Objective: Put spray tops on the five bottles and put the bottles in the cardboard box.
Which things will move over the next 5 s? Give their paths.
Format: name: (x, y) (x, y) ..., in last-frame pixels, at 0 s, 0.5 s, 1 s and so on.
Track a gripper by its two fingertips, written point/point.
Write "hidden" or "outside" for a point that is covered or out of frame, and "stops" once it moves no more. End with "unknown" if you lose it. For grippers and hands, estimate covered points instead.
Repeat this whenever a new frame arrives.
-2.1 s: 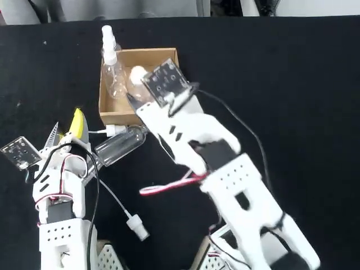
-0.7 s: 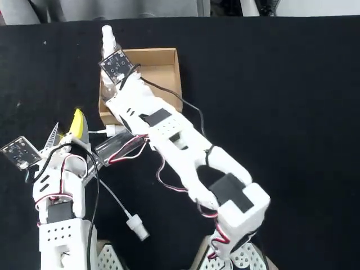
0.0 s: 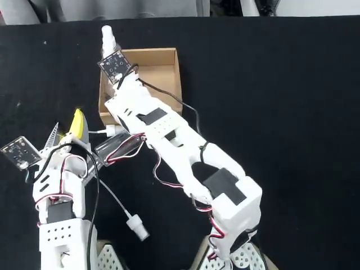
left gripper: (58, 122)/(78, 108) (58, 122)/(78, 108) (53, 123)/(74, 109) (40, 128)/(58, 111) (29, 131)/(49, 115) stops
right gripper: (111, 100)/(132, 88) (111, 100)/(141, 79) (114, 100)/(143, 80) (120, 104)/(153, 82) (110, 125)/(144, 104) (105, 134)/(143, 119) (108, 135)/(144, 129) (113, 136)/(145, 139) (120, 136)/(146, 151) (121, 136)/(143, 154) (120, 136)/(141, 154)

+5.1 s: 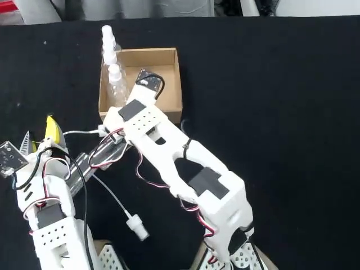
clear plastic bottle: (117, 148) (128, 152) (134, 156) (151, 172) (167, 172) (174, 174) (180, 169) (186, 163) (190, 159) stops
right gripper: (119, 136)/(141, 154) (123, 138)/(142, 151) (127, 144)/(147, 152) (141, 158)/(163, 159) (152, 163)/(174, 157) (159, 166)/(179, 158) (164, 160)/(185, 152) (170, 155)/(191, 147) (175, 150)/(195, 142) stops

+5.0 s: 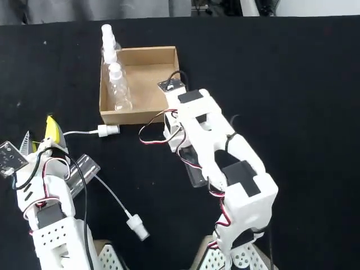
clear plastic bottle: (191, 159) (190, 163) (194, 164) (201, 159) (206, 151) (204, 148) (217, 140) (219, 138) (219, 137) (237, 131) (245, 128)
left gripper: (29, 131)/(49, 115) (29, 131)/(49, 115) (29, 131)/(49, 115) (29, 132)/(50, 117) (36, 138)/(59, 124) (54, 143)/(78, 133) (73, 152)/(97, 149) (92, 166)/(112, 171) (110, 181)/(126, 194) (123, 199)/(131, 217) (132, 214)/(135, 236)
right gripper: (176, 148)/(197, 142) (175, 153)/(196, 146) (178, 154)/(200, 145) (184, 146)/(207, 139) (188, 139)/(214, 133) (187, 137)/(214, 131) (201, 128)/(228, 125) (204, 125)/(231, 123) (204, 123)/(231, 122) (225, 115)/(253, 118) (236, 110)/(263, 116)

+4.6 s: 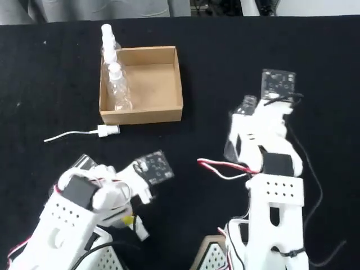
white spray top with straight tube: (125, 210) (125, 210) (125, 210) (122, 211) (117, 214) (116, 210) (117, 205) (118, 200) (114, 181) (117, 172) (122, 165)
left gripper: (125, 202)/(131, 222) (133, 217)/(136, 239) (139, 217)/(142, 237) (139, 217)/(141, 231) (137, 214)/(140, 222) (137, 209)/(140, 215) (140, 201)/(143, 207) (142, 193)/(145, 199) (136, 169)/(141, 174) (141, 148)/(147, 153) (133, 128)/(140, 130)
right gripper: (231, 113)/(258, 117) (237, 110)/(264, 115) (237, 110)/(264, 115) (237, 110)/(264, 115) (237, 110)/(264, 115) (237, 110)/(264, 115) (237, 110)/(264, 115) (237, 110)/(264, 115) (237, 110)/(264, 115) (237, 110)/(264, 115) (230, 111)/(259, 114)

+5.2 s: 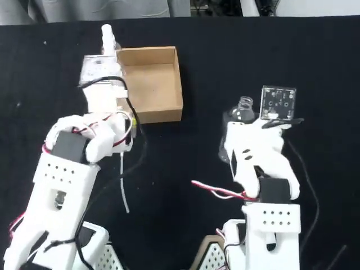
clear plastic bottle: (236, 130) (224, 132) (215, 136) (199, 144) (187, 151) (181, 154) (180, 155) stops
white spray top with straight tube: (123, 161) (127, 136) (115, 115) (112, 113) (114, 110) (115, 103) (115, 101) (115, 107) (129, 122) (121, 115) (122, 115)
left gripper: (127, 120)/(135, 120) (117, 93)/(125, 90) (90, 80)/(98, 76) (84, 80)/(91, 76) (82, 79)/(89, 75) (80, 73)/(87, 69) (79, 72)/(87, 67) (78, 79)/(85, 74) (96, 90)/(104, 87) (86, 85)/(94, 81) (85, 85)/(92, 81)
right gripper: (225, 113)/(255, 114) (211, 116)/(241, 114) (199, 125)/(228, 117) (182, 137)/(209, 123) (170, 147)/(194, 129) (164, 154)/(185, 133) (163, 156)/(183, 134) stops

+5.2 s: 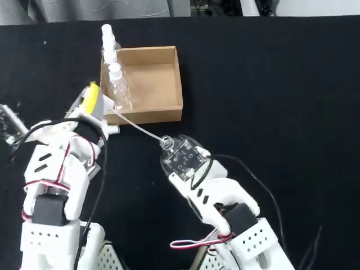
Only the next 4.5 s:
white spray top with straight tube: (124, 117) (144, 132) (156, 143) (166, 152) (169, 154) (169, 152) (169, 150) (168, 147) (169, 146) (177, 151)
left gripper: (87, 87)/(94, 83) (113, 97)/(121, 93) (132, 108)/(141, 106) (147, 115)/(156, 114) (154, 116)/(167, 117) (158, 116)/(177, 117) (162, 116)/(188, 118) (134, 104)/(158, 99) (127, 107)/(151, 102) (141, 123)/(166, 123)

